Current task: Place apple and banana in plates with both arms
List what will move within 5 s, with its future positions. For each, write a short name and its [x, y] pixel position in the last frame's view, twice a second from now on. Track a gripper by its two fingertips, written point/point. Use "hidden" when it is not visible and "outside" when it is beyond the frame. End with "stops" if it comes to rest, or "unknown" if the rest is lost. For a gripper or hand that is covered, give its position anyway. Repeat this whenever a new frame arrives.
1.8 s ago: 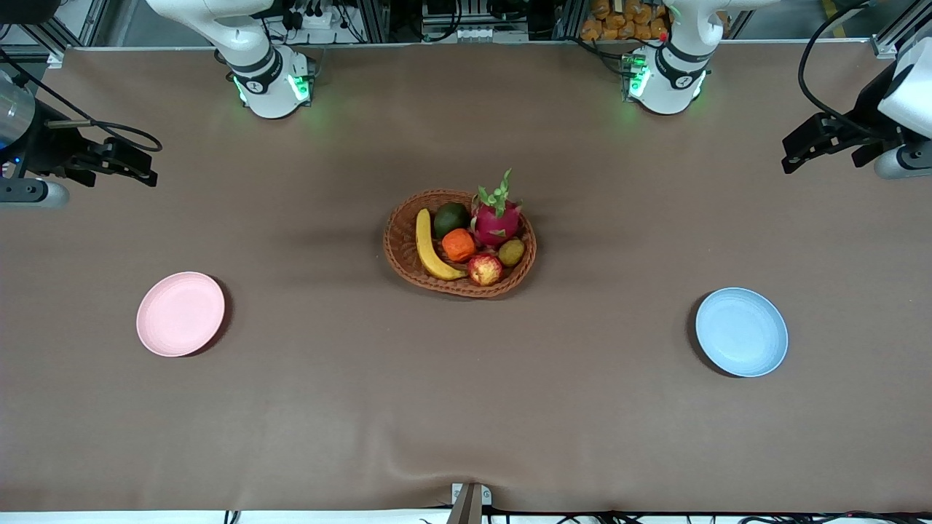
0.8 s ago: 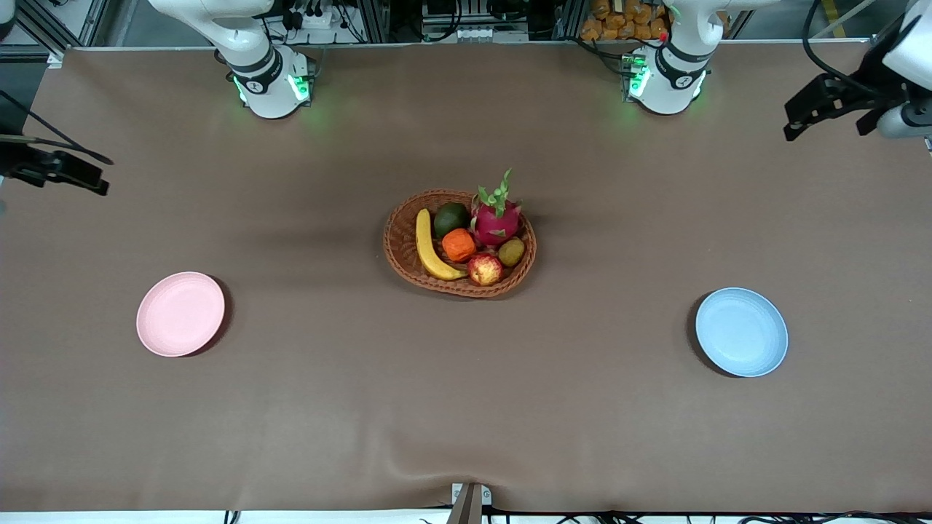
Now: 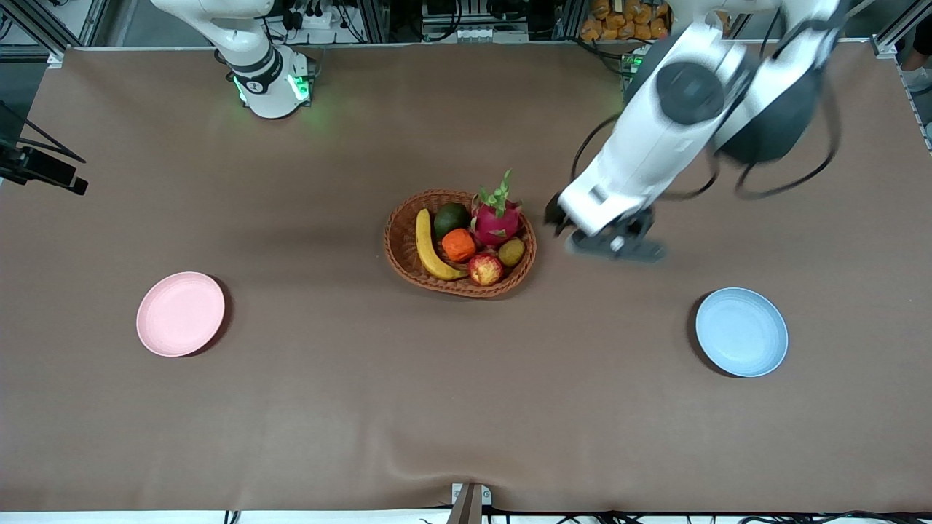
red-yellow apple: [485, 269] [485, 269] [485, 269] hidden hidden hidden hidden hidden [623, 278] [677, 278] [726, 282]
robot's left gripper: [555, 236]/[606, 243] [495, 268]/[539, 272] [471, 269]/[513, 271] [461, 270]/[500, 269] [464, 267]/[499, 263] [469, 266]/[499, 263] [474, 265]/[496, 262] [486, 260]/[510, 256] [578, 278]/[606, 273] [693, 285]/[723, 285] [719, 284]/[745, 285]
robot's right gripper: [29, 179]/[83, 189] [41, 188]/[95, 195] [52, 196]/[107, 201] [77, 203]/[134, 205] [60, 201]/[117, 206] [56, 201]/[112, 207] [64, 202]/[119, 208] [67, 209]/[121, 215] [128, 230]/[182, 229] [274, 254]/[321, 242] [324, 268]/[366, 254]

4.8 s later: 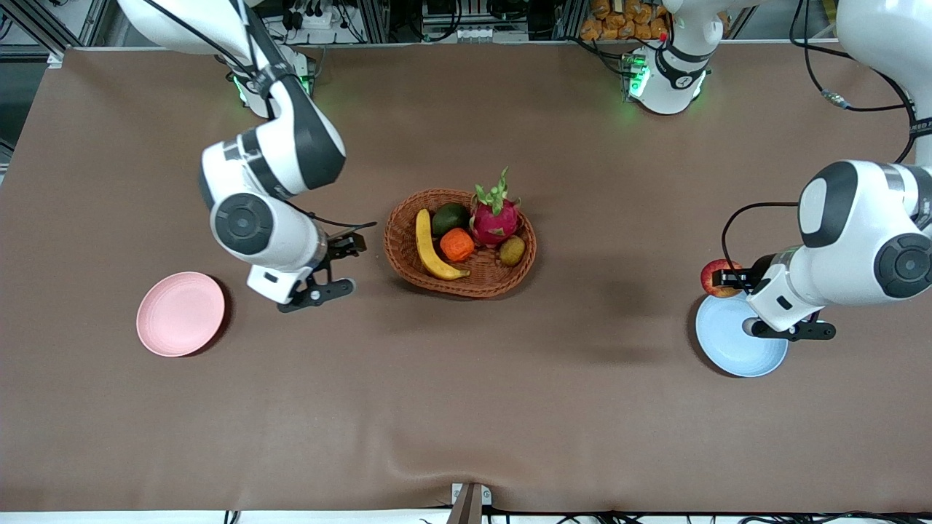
red-yellow apple: [719, 278] [734, 287] [745, 309] [738, 315] stops
robot's left gripper: [717, 282]/[745, 282] [735, 289]/[759, 292] [742, 311]/[764, 317] [748, 323]/[784, 336] [790, 290]/[836, 307] [807, 240]/[864, 244] [801, 224]/[861, 224] [812, 201]/[877, 200] [800, 191]/[868, 190] [799, 164]/[865, 160] [799, 165]/[862, 161]
robot's right gripper: [309, 265]/[352, 252] [357, 267]/[397, 249] [386, 238]/[425, 216] [385, 262]/[426, 243] [385, 259]/[423, 242] [407, 244]/[444, 232] [406, 252]/[442, 242] [402, 253]/[439, 244] [396, 249]/[429, 241] [409, 244]/[439, 238] [410, 250]/[439, 243]

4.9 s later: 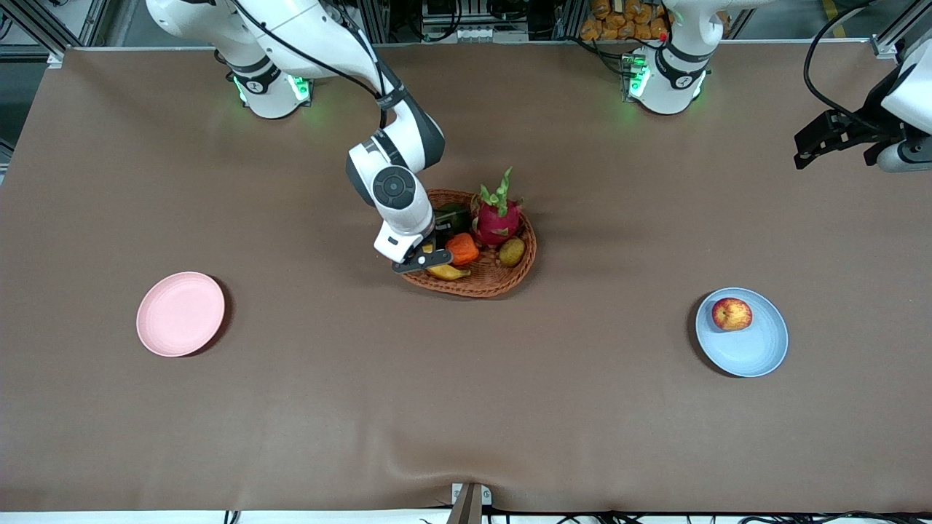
yellow banana: [435, 249] [435, 249] [433, 245] [414, 240] [331, 270] [248, 300] [216, 310] [187, 319] [170, 323] [178, 319] [179, 319]
robot's right gripper: [411, 249]/[440, 242] [414, 250]/[433, 246] [415, 242]/[430, 239] [398, 236]/[415, 233] [351, 258]/[369, 257] [246, 293]/[262, 298] [170, 300]/[184, 307] [154, 318]/[168, 324] [159, 308]/[180, 317] [106, 315]/[145, 325] [92, 282]/[139, 284]

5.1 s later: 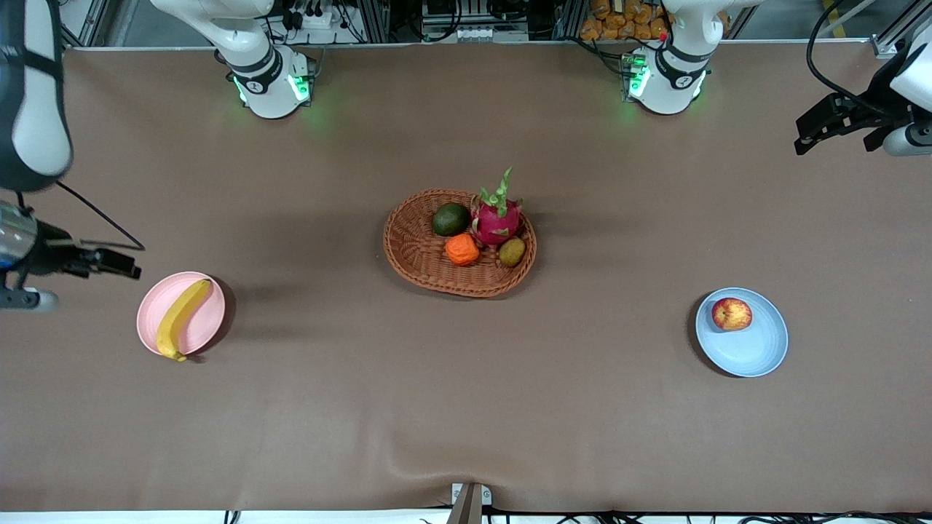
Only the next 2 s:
robot's right gripper: [89, 274]/[136, 275] [71, 201]/[124, 200] [53, 174]/[109, 175] [40, 176]/[101, 178] [36, 179]/[96, 182]

